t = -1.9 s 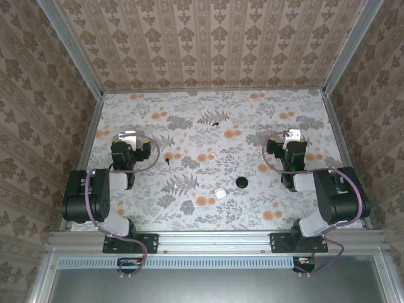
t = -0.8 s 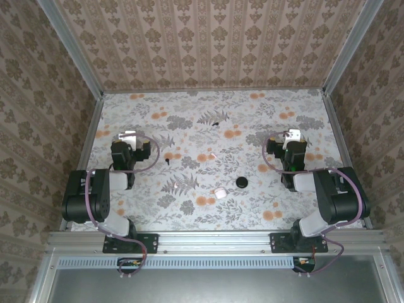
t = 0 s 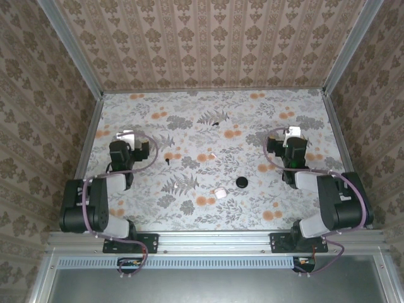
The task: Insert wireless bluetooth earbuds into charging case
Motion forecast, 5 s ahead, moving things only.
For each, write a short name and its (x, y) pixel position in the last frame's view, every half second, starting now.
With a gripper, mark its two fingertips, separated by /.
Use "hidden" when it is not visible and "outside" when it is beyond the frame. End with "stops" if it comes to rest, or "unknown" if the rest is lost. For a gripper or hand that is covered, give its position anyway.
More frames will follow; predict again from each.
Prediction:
white charging case: (220, 193) (220, 193) hidden hidden hidden hidden hidden hidden hidden hidden (208, 135)
robot's left gripper: (121, 142)/(143, 141) (116, 139)/(137, 135) (158, 163)/(172, 161) (166, 174)/(179, 173) (166, 175)/(178, 174) (173, 170)/(184, 171) (204, 164)/(213, 177) (213, 146)/(221, 156) (215, 147)/(218, 150) (204, 134)/(206, 137) (209, 137)/(210, 139)
robot's right gripper: (273, 136)/(296, 137) (254, 136)/(277, 136) (216, 196)/(236, 189) (213, 196)/(226, 192) (215, 195)/(227, 191) (216, 186)/(225, 185) (209, 152)/(217, 154) (209, 148)/(215, 152) (208, 147)/(217, 152) (232, 128)/(239, 130) (215, 134)/(219, 131)

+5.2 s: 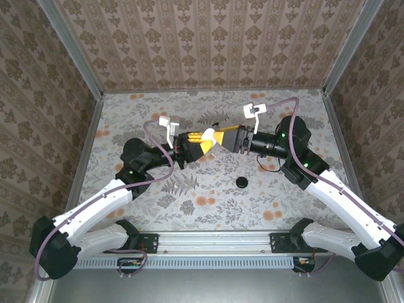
white charging case: (210, 136) (210, 136) (211, 137) (210, 141) (208, 147) (207, 149) (205, 150) (203, 151) (198, 151) (181, 153) (161, 158)
robot's left gripper: (210, 138)/(211, 140) (211, 137)/(212, 140) (202, 135)/(204, 143) (190, 141)/(195, 152) (199, 146)/(201, 158) (203, 146)/(204, 153) (205, 147)/(205, 154) (205, 152)/(205, 153) (198, 153)/(199, 155) (175, 157)/(176, 158) (160, 163)/(161, 164)
robot's right gripper: (214, 135)/(217, 132) (212, 136)/(213, 134) (214, 136)/(215, 134) (212, 139)/(213, 136) (210, 145)/(211, 143) (209, 148)/(209, 145) (207, 147)/(208, 144) (207, 146)/(209, 140) (209, 136)/(214, 131) (204, 148)/(214, 147) (170, 180)/(179, 177)

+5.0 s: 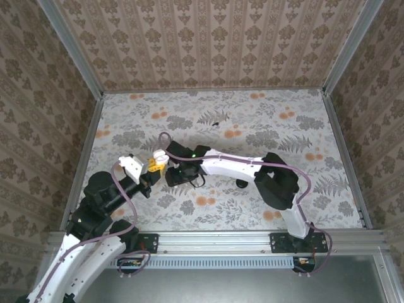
white earbud: (175, 186) hidden hidden hidden (186, 186) hidden hidden hidden hidden hidden hidden
robot's right gripper: (169, 181)/(179, 178) (167, 183)/(177, 180) (176, 181)/(183, 178) (203, 167)/(211, 165) (183, 184)/(190, 182) (182, 186)/(189, 186) (180, 184)/(187, 183) (156, 164)/(162, 163) (154, 169)/(160, 167) (159, 173)/(164, 170) (179, 177)/(183, 175)

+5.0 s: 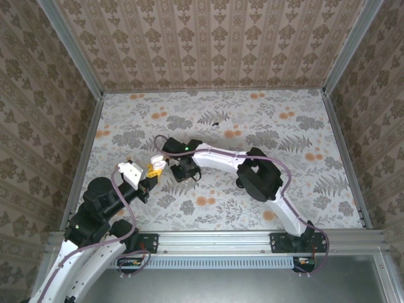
white charging case: (158, 162) (160, 160) (162, 161) (163, 160) (163, 160) (168, 161) (171, 163) (174, 165) (177, 167) (179, 163) (181, 160)
robot's left gripper: (157, 168)/(158, 169) (159, 166)/(160, 167) (161, 166)/(162, 167) (162, 166)/(163, 167) (162, 165)/(163, 166) (167, 166)/(168, 167) (176, 171)/(177, 172) (176, 172)/(177, 173) (176, 171)/(177, 172) (178, 171)/(179, 172) (182, 162)/(183, 164)
robot's right gripper: (179, 177)/(184, 175) (198, 173)/(204, 172) (199, 166)/(201, 166) (204, 173)/(204, 173) (211, 179)/(211, 179) (218, 189)/(221, 188) (205, 182)/(213, 180) (203, 183)/(211, 179) (207, 183)/(210, 181) (216, 177)/(217, 176) (214, 152)/(216, 152)

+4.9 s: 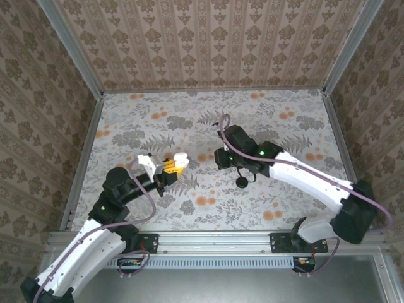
white charging case: (181, 160) (184, 156) (188, 152) (188, 152) (187, 152) (187, 152) (187, 153) (187, 153) (189, 153) (189, 153) (188, 149)
robot's left gripper: (180, 165)/(181, 166) (188, 157)/(189, 158) stops
robot's right gripper: (215, 156)/(217, 155) (205, 144)/(206, 143) (194, 146)/(195, 145) (187, 151)/(188, 150) (187, 152)/(188, 151) (190, 151)/(191, 150) (187, 152)/(188, 151) (189, 153)/(189, 152) (189, 154)/(190, 154) (190, 156)/(191, 155) (186, 159)/(193, 153)

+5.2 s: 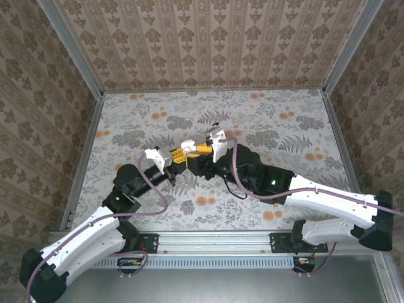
white charging case: (188, 148) (192, 148) (192, 149) (186, 156) (185, 160) (185, 163) (189, 163) (194, 164) stops
white earbud: (191, 150) hidden hidden (188, 158) (188, 161) (188, 164) (193, 164) (197, 165) stops
robot's left gripper: (188, 152)/(189, 153) (192, 152)/(193, 153) (191, 153)/(192, 155) (185, 159)/(186, 161) (182, 166)/(183, 168) (184, 168)/(185, 169) (194, 168)/(195, 169) stops
robot's right gripper: (186, 154)/(196, 147) (195, 146)/(199, 144) (188, 151)/(191, 149) (200, 141)/(204, 140) (205, 147)/(212, 146) (206, 154)/(214, 152) (206, 154)/(213, 151) (209, 154)/(214, 152) (211, 155)/(214, 153) stops

